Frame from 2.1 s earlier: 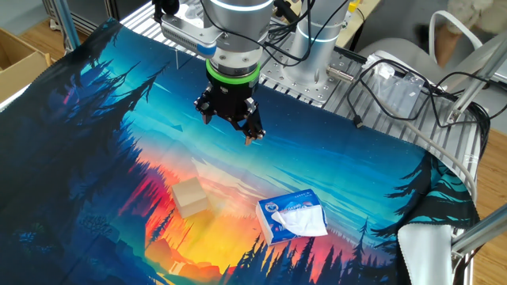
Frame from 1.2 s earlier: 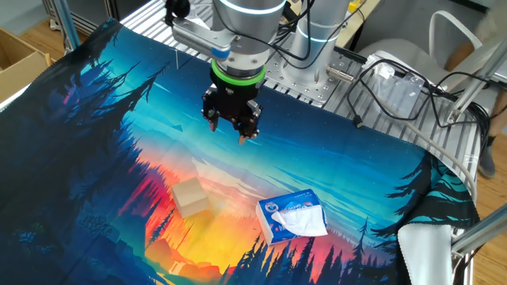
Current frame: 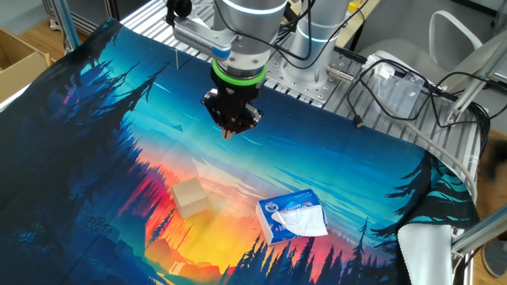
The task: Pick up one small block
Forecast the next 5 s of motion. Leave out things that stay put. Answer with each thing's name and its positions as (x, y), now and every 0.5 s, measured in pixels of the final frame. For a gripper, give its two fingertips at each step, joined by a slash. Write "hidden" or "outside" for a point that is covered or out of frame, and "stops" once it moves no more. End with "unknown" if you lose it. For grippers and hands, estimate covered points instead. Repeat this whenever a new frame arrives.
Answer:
gripper: (228, 135)/(228, 135) (227, 136)/(227, 136) (218, 139)/(218, 139) (208, 142)/(208, 142) (204, 149)/(204, 149) (198, 159)/(198, 159) (191, 167)/(191, 167) (188, 173)/(188, 173) (185, 178)/(185, 178) (186, 181)/(186, 181) (186, 186)/(185, 184)

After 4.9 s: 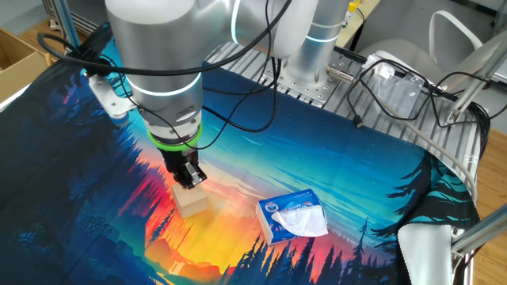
gripper: (186, 186)/(185, 184) (189, 193)/(181, 181) (193, 200)/(178, 177) (196, 203)/(175, 170) (198, 203)/(176, 170) (200, 201)/(178, 169) (199, 197)/(181, 172) (198, 196)/(181, 172) (198, 197)/(181, 172) (198, 197)/(181, 172) (196, 194)/(182, 177)

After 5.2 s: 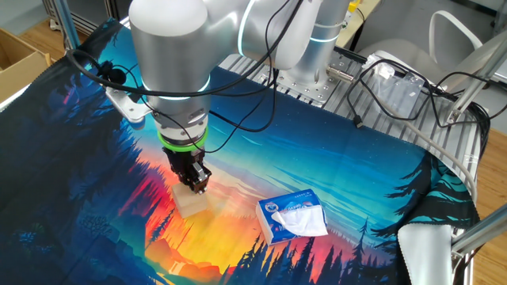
small wooden block: (190, 197) (193, 202) (193, 204) (193, 204) (193, 204) (193, 204) (195, 207) stops
gripper: (196, 193)/(183, 178) (190, 187)/(188, 185) (189, 185)/(189, 185) (189, 185)/(189, 185) (190, 184)/(190, 184) (190, 185)/(190, 184) (192, 188)/(187, 182) (199, 196)/(180, 172) (201, 199)/(177, 170) stops

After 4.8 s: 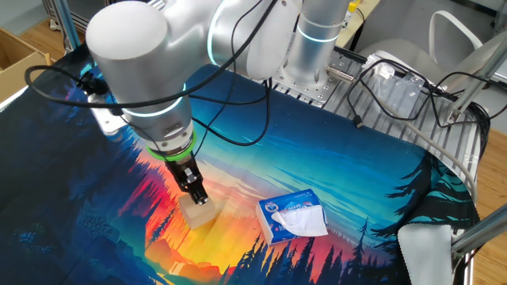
gripper: (200, 200)/(179, 168) (201, 200)/(178, 168) (200, 199)/(179, 167) (205, 207)/(185, 174) (210, 207)/(190, 173) (212, 213)/(192, 179) (211, 216)/(191, 182) (207, 219)/(187, 186) (207, 217)/(186, 189) (203, 212)/(190, 194) (202, 207)/(188, 190)

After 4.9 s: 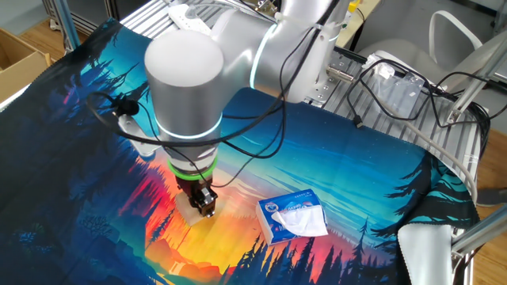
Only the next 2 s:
small wooden block: (193, 207) (191, 196) (188, 181) (186, 170) (185, 163)
gripper: (203, 212)/(189, 195) (201, 203)/(187, 185) (200, 188)/(185, 171) (197, 180)/(182, 163) (195, 166)/(180, 150)

